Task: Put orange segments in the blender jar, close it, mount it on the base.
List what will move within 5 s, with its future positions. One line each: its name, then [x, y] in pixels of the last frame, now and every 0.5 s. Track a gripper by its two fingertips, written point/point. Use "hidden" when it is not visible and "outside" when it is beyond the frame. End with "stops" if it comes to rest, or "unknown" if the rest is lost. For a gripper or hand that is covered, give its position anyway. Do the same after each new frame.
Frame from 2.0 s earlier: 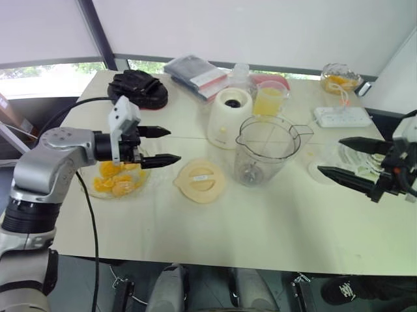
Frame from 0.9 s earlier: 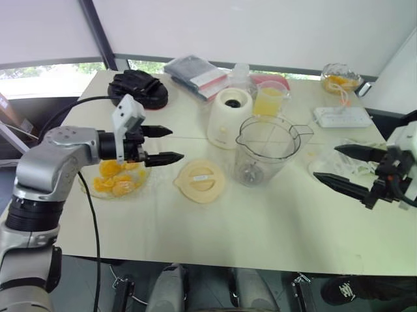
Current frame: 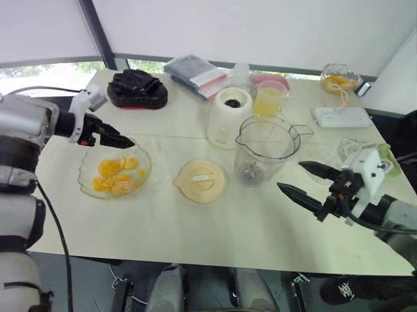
orange segment: [132, 163] [132, 163] [132, 163] [132, 163] [134, 162] [134, 160] [133, 158] [143, 134] [157, 112] [184, 82] [263, 93]
left gripper: [135, 144]/[121, 135] [133, 170]/[119, 159] [132, 174]/[117, 162] [139, 172]/[125, 161] [138, 168]/[130, 162] [134, 161]/[131, 158] [134, 155]/[131, 152] [143, 132]/[141, 129] [158, 109]/[156, 106] [184, 79]/[182, 75] [268, 90]/[265, 86]
right gripper: [276, 183]/[298, 163] [263, 186]/[283, 166] [261, 183]/[279, 161] [273, 189]/[292, 168] [275, 195]/[297, 172] [273, 194]/[294, 170] [272, 194]/[291, 168] [273, 193]/[293, 167] [276, 190]/[296, 165] [280, 189]/[301, 164] [283, 191]/[309, 170]

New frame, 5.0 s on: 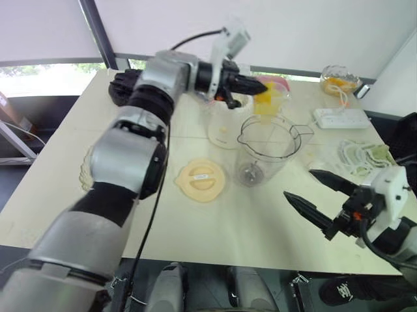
orange segment: [263, 93] [260, 157] [244, 172] stops
left gripper: [268, 90]/[265, 86] [276, 131]/[271, 118] [281, 109]/[271, 90] [238, 162]/[236, 139] [235, 177]/[234, 152] [230, 176]/[227, 152] [227, 174]/[222, 150] stops
right gripper: [283, 191]/[309, 170] [287, 196]/[315, 176] [298, 199]/[328, 181] [352, 192]/[389, 191] [365, 182]/[403, 188] [357, 173]/[391, 180] [357, 170]/[387, 175] [355, 167]/[382, 170] [360, 166]/[385, 168] [364, 164]/[387, 166] [360, 162]/[383, 163]

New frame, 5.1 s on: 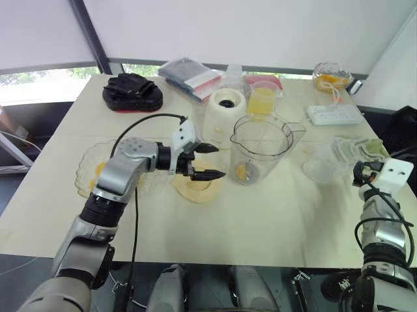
translucent plastic measuring jug: [334, 161] [334, 161] [341, 148] [348, 132] [352, 114] [346, 91] [335, 92] [321, 102] [302, 113] [304, 114] [323, 115]
left gripper: [226, 174]/[220, 150] [227, 174]/[221, 150] [229, 175]/[222, 150] [230, 176]/[223, 151] [231, 176]/[225, 152] [233, 177]/[227, 152] stops
right gripper: [359, 161]/[382, 162] [364, 163]/[373, 162] [372, 147]/[380, 146] [381, 125]/[388, 124] [389, 100]/[396, 98] [390, 62]/[397, 61] [366, 58]/[373, 56] [338, 70]/[345, 67] [319, 83]/[324, 79] [321, 86]/[326, 82] [342, 91]/[348, 88]

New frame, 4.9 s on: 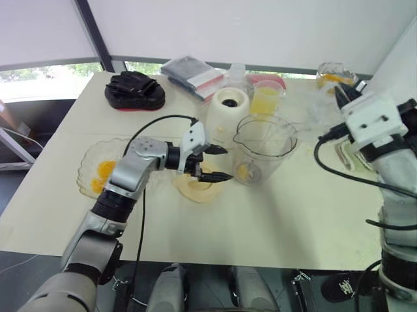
translucent plastic measuring jug: [318, 112] [343, 126] [367, 142] [364, 166] [362, 170] [364, 175] [366, 178] [366, 178] [366, 178] [371, 180] [371, 180]
left gripper: [234, 177]/[229, 151] [233, 177]/[228, 152] [232, 177]/[226, 152] [225, 179]/[219, 154] [221, 181]/[216, 155] [223, 180]/[217, 154] [226, 181]/[220, 155] [221, 177]/[215, 154] [204, 175]/[201, 155] [193, 184]/[193, 166] [202, 189]/[203, 169]
right gripper: [335, 86]/[341, 83] [371, 111]/[378, 109] [401, 140]/[409, 139] [392, 169]/[400, 167] [389, 174]/[398, 173] [385, 187]/[397, 185] [380, 189]/[399, 187] [357, 190]/[377, 198] [299, 185]/[318, 182] [270, 168]/[288, 161] [268, 170]/[287, 162]

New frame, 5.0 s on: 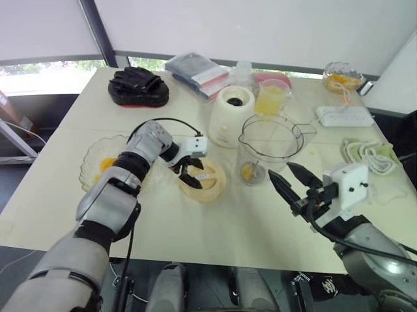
pale yellow blender lid: [201, 181] [201, 181] [201, 181] [201, 180] [203, 169] [204, 144] [206, 129] [204, 126] [203, 125] stops
left gripper: [202, 189]/[203, 169] [206, 187]/[205, 168] [206, 183]/[205, 172] [206, 184]/[206, 173] [208, 171]/[206, 163] [209, 147]/[208, 137] [209, 132]/[209, 121] [208, 128]/[206, 118] [207, 127]/[206, 117] stops
right gripper: [268, 170]/[287, 162] [267, 171]/[285, 163] [266, 171]/[285, 163] [266, 171]/[285, 164] [274, 170]/[292, 163] [292, 165]/[309, 160] [302, 161]/[320, 158] [293, 156]/[321, 150] [287, 153]/[314, 145] [282, 148]/[309, 141] [285, 143]/[298, 141]

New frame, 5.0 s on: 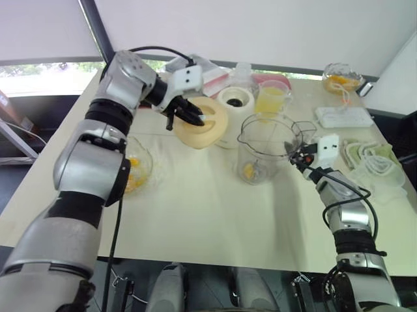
orange segment: [248, 170] [233, 169] [234, 174] [236, 175] [236, 175] [237, 176] [238, 178] stops
pale yellow blender lid: [200, 123] [227, 103] [259, 111] [260, 119] [254, 130] [254, 139] [254, 144] [257, 145] stops
clear blender jar: [268, 148] [254, 147] [249, 151] [250, 152] [251, 153] [252, 154] [253, 156] [256, 158] stops
left gripper: [205, 125]/[203, 115] [231, 106]/[229, 94] [263, 113]/[262, 101] [264, 122]/[263, 110] [257, 132]/[258, 121] [257, 141]/[258, 129] [257, 147]/[258, 136] [261, 148]/[261, 136] [265, 146]/[264, 135] [266, 146]/[264, 135] [265, 148]/[261, 127]
right gripper: [285, 143]/[298, 141] [273, 145]/[284, 144] [271, 146]/[280, 144] [272, 148]/[281, 146] [274, 150]/[283, 148] [276, 152]/[285, 150] [277, 155]/[286, 153] [279, 158]/[289, 156] [282, 159]/[291, 157] [283, 159]/[292, 157] [282, 158]/[295, 156]

